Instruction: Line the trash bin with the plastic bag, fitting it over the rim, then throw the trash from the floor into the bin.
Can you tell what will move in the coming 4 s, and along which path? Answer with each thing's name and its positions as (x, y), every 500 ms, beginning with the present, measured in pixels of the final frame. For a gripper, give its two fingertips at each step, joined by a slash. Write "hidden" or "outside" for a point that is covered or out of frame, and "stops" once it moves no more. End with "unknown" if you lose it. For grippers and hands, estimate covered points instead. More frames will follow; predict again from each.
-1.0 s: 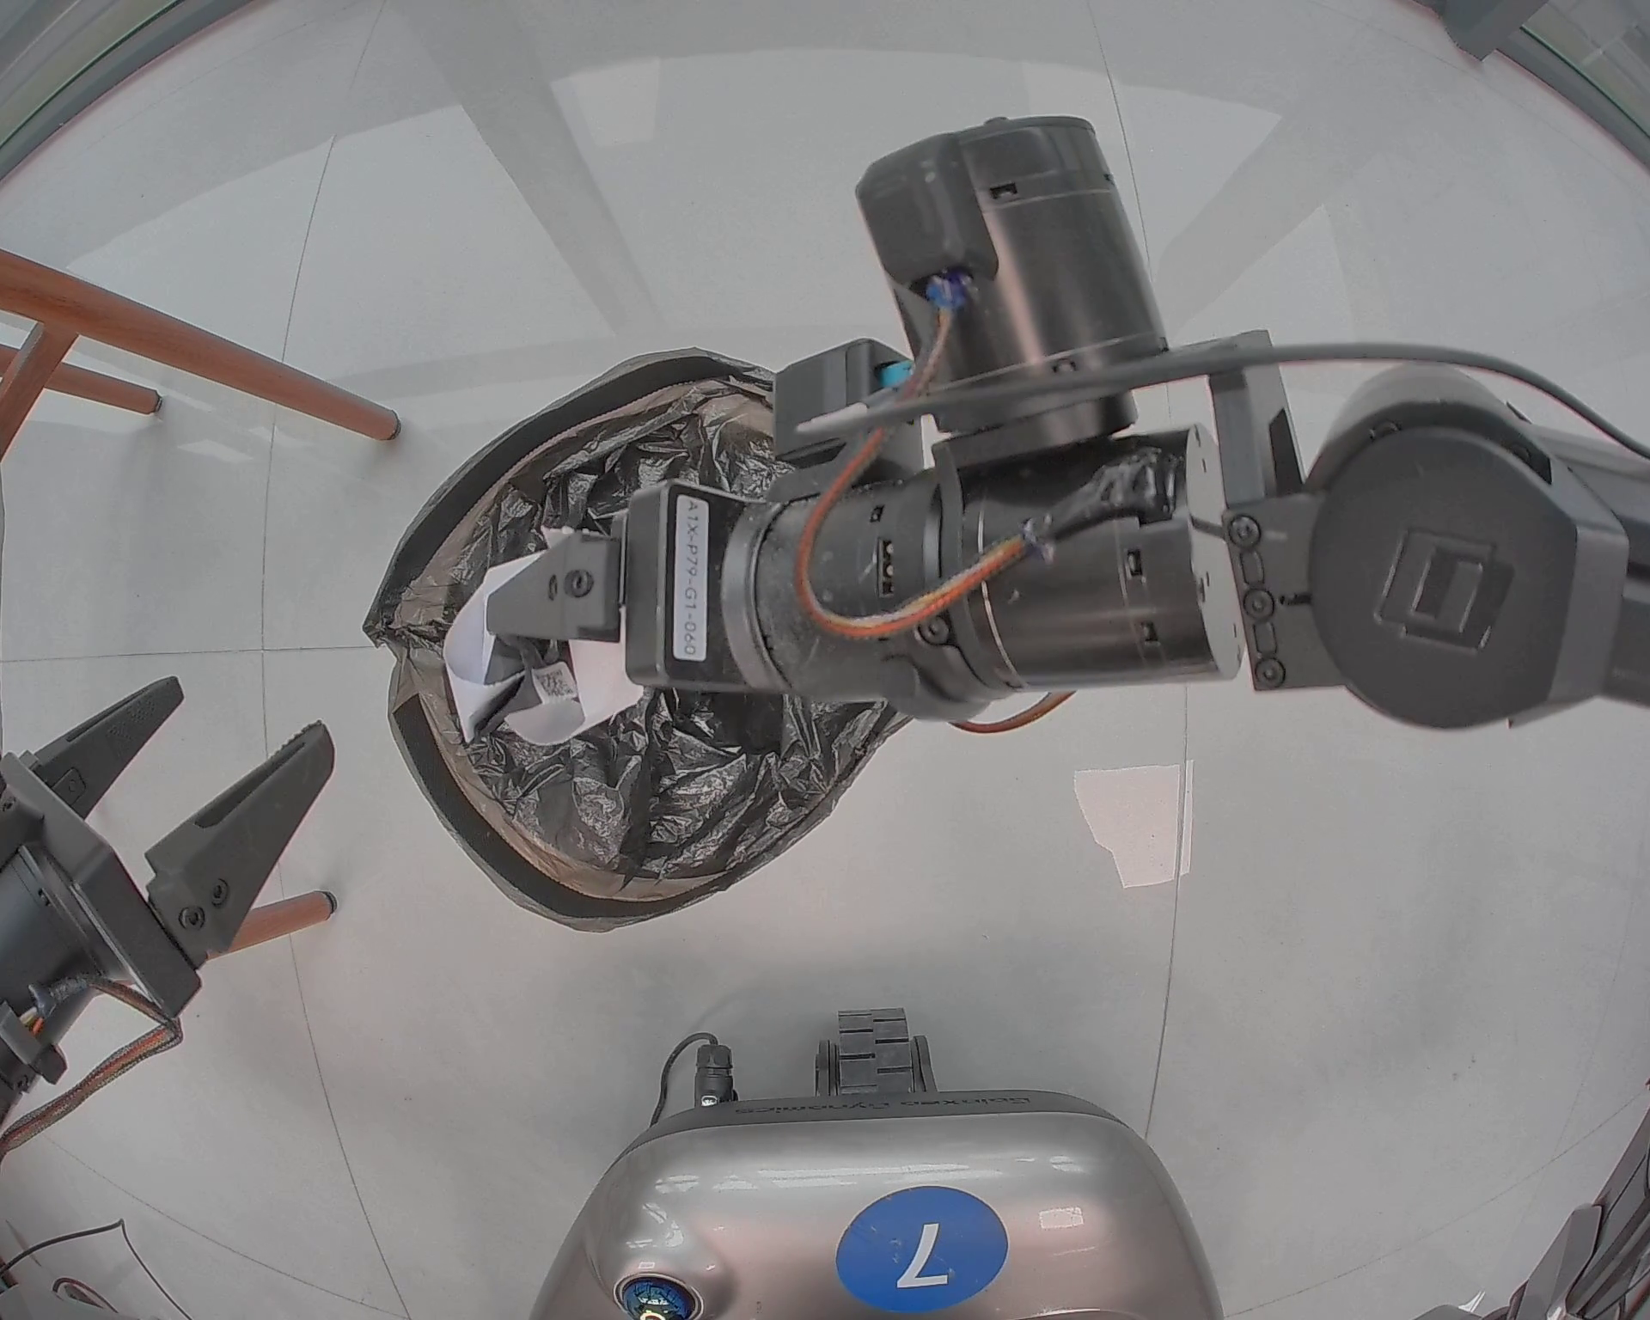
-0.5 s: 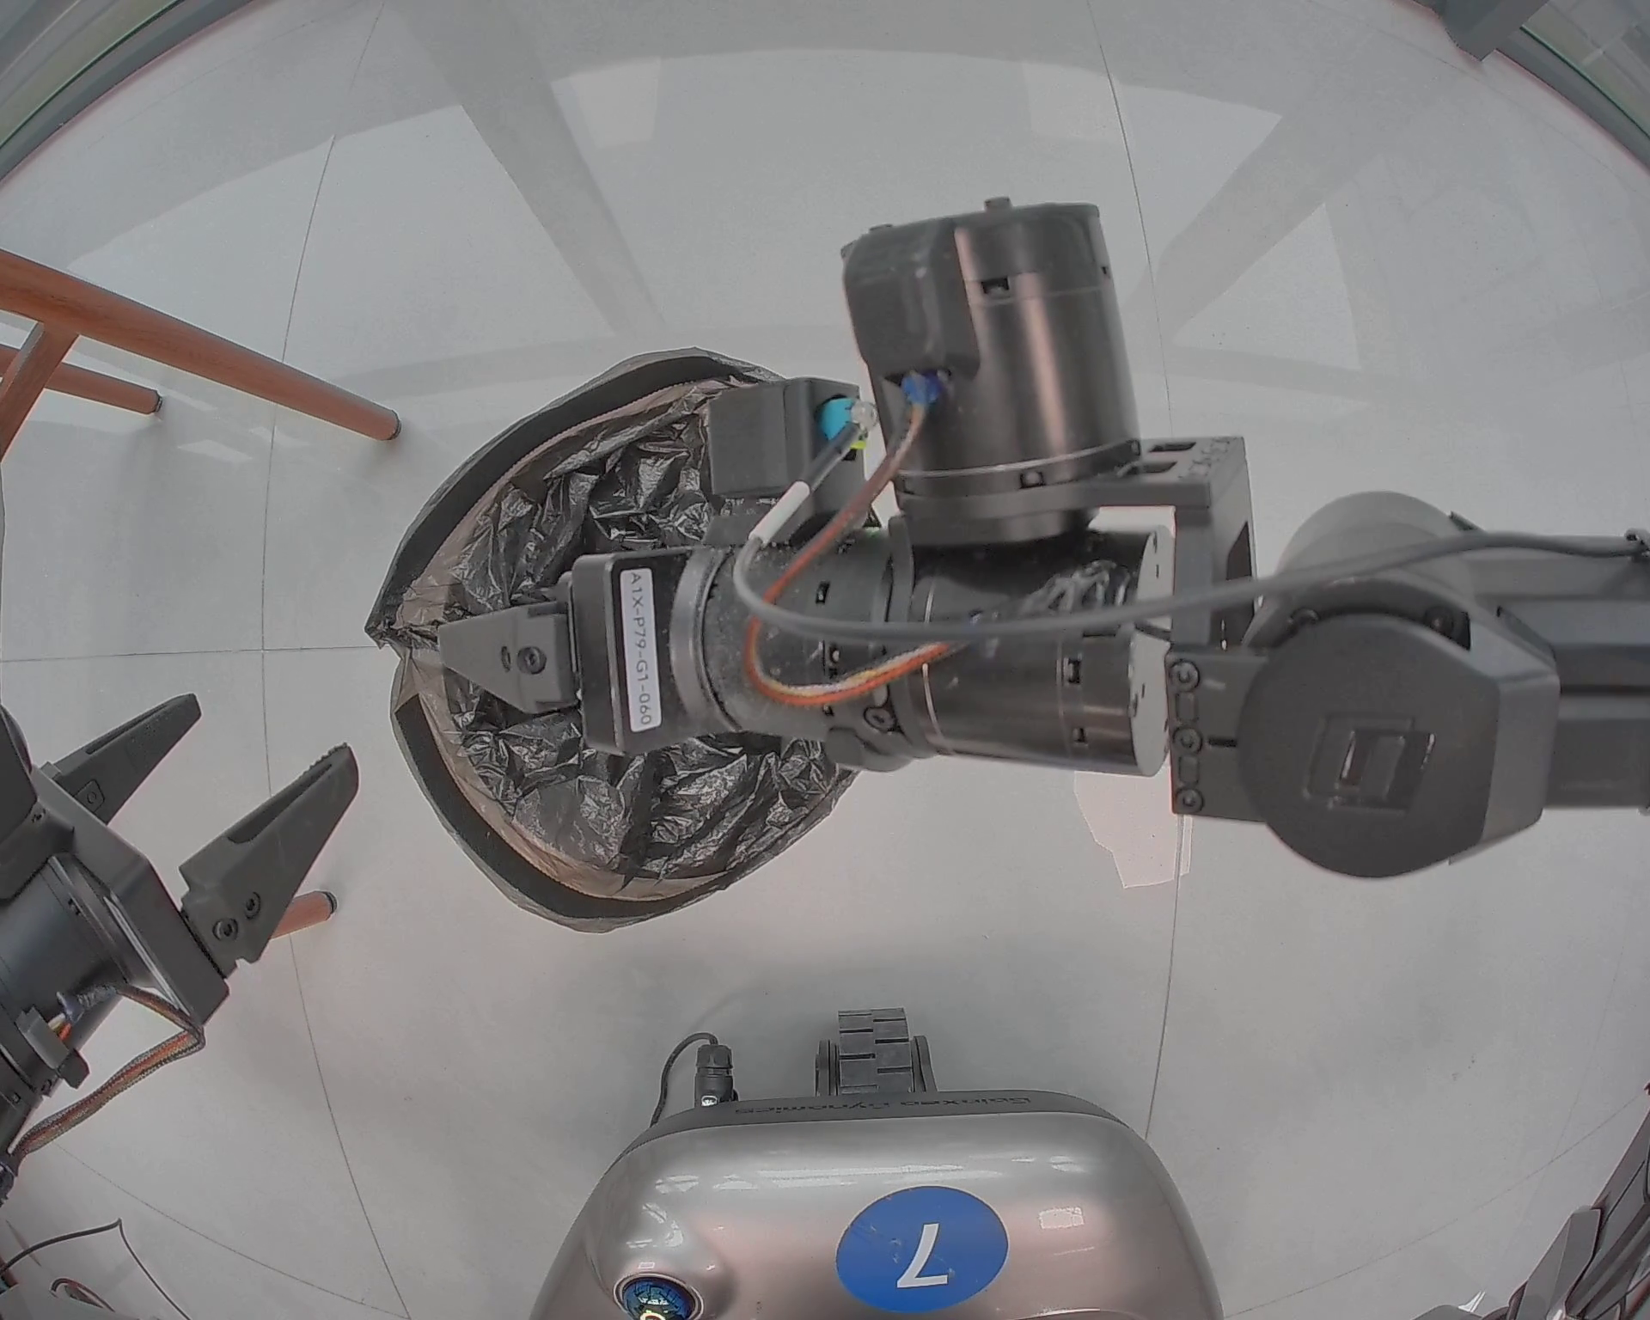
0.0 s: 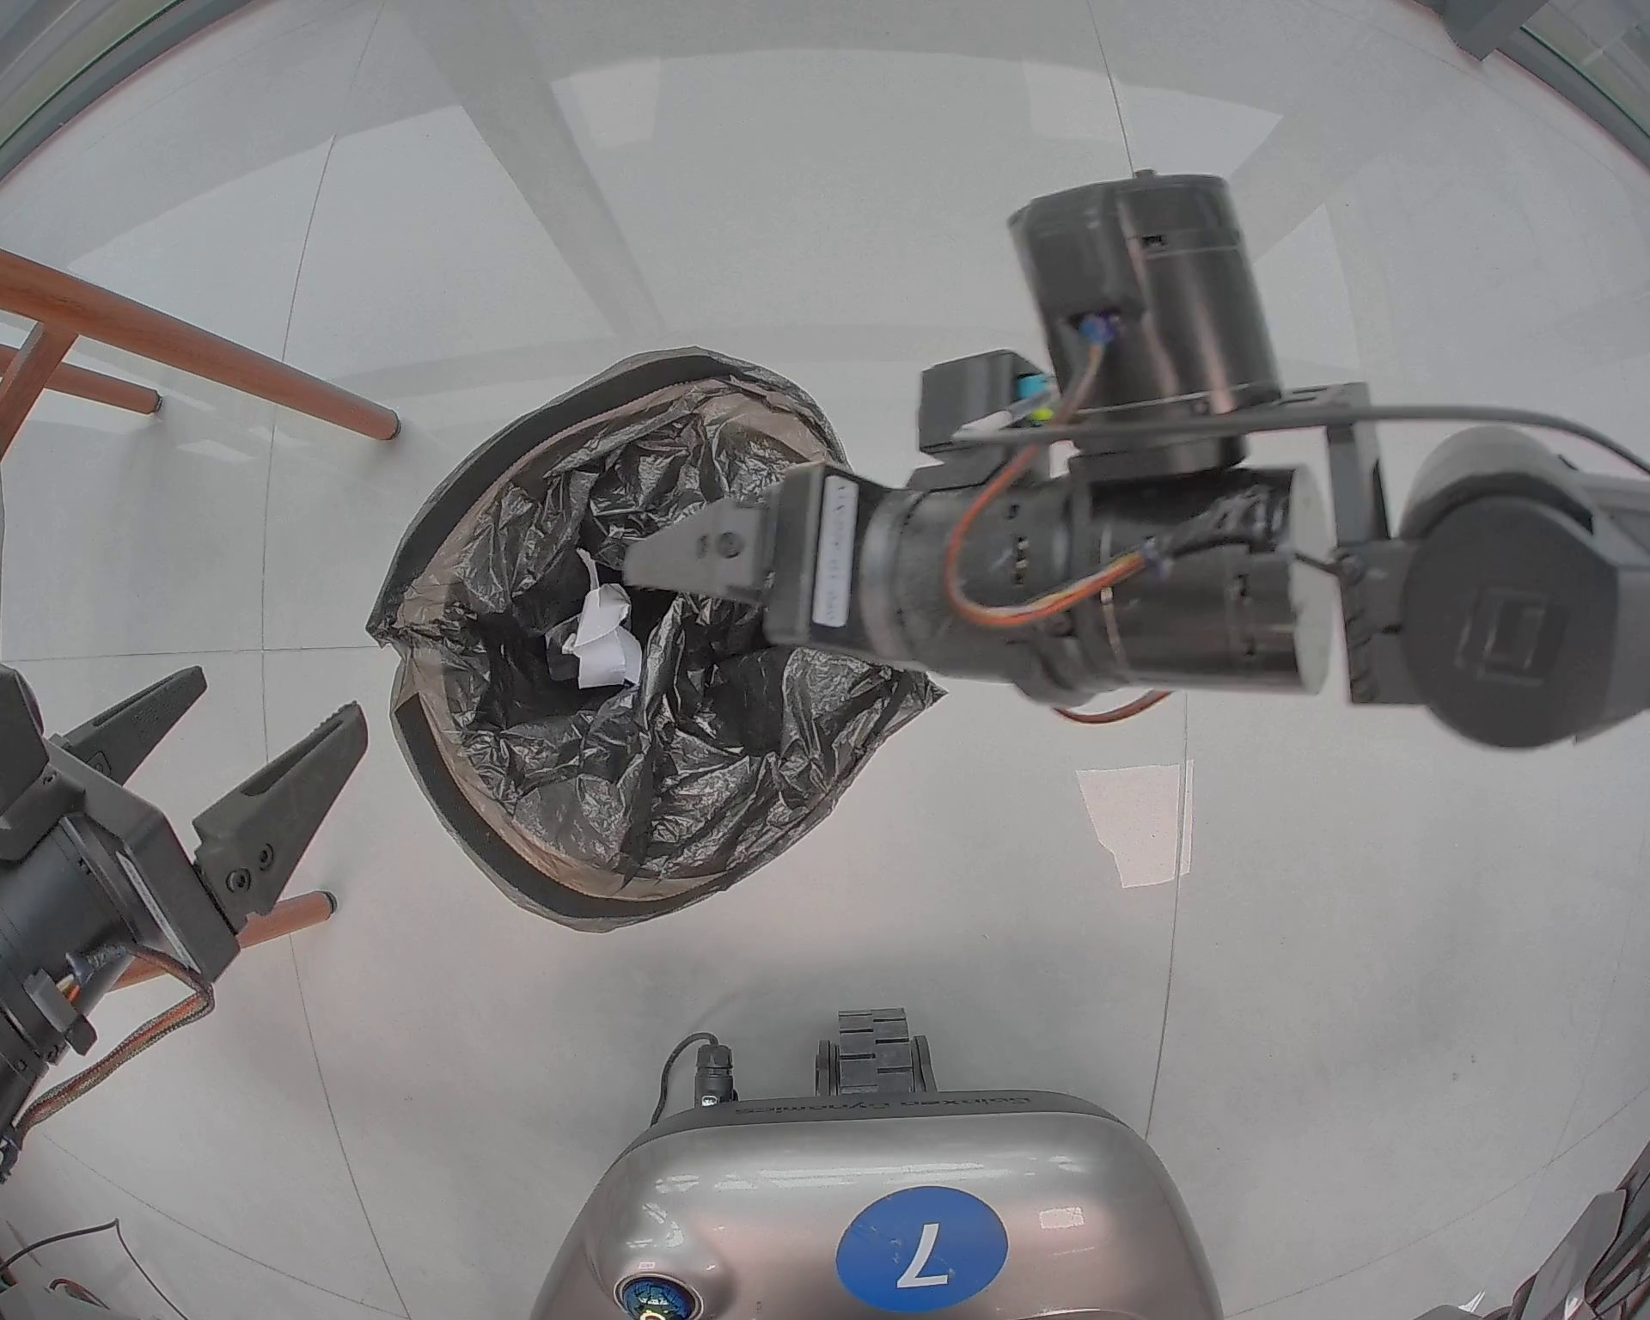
crumpled white paper: (598, 632) (598, 632) (608, 654) (621, 682) (633, 709) (646, 737) (658, 765) (670, 793) (678, 810)
robot's left gripper: (204, 688)/(357, 730) (249, 620)/(417, 640) (314, 627)/(492, 641) (300, 679)/(476, 698) (146, 781)/(285, 771) (63, 992)/(179, 987) (5, 1107)/(103, 1106) (9, 1113)/(111, 1121) (49, 1094)/(163, 1142)
robot's right gripper: (622, 560)/(817, 605) (1126, 480)/(1261, 572) (1264, 506)/(1376, 601) (1306, 570)/(1415, 654) (1518, 772)/(1606, 823) (1618, 988)/outside (1574, 1076)/outside (1562, 1094)/(1645, 1043) (1562, 1093)/(1646, 1043)

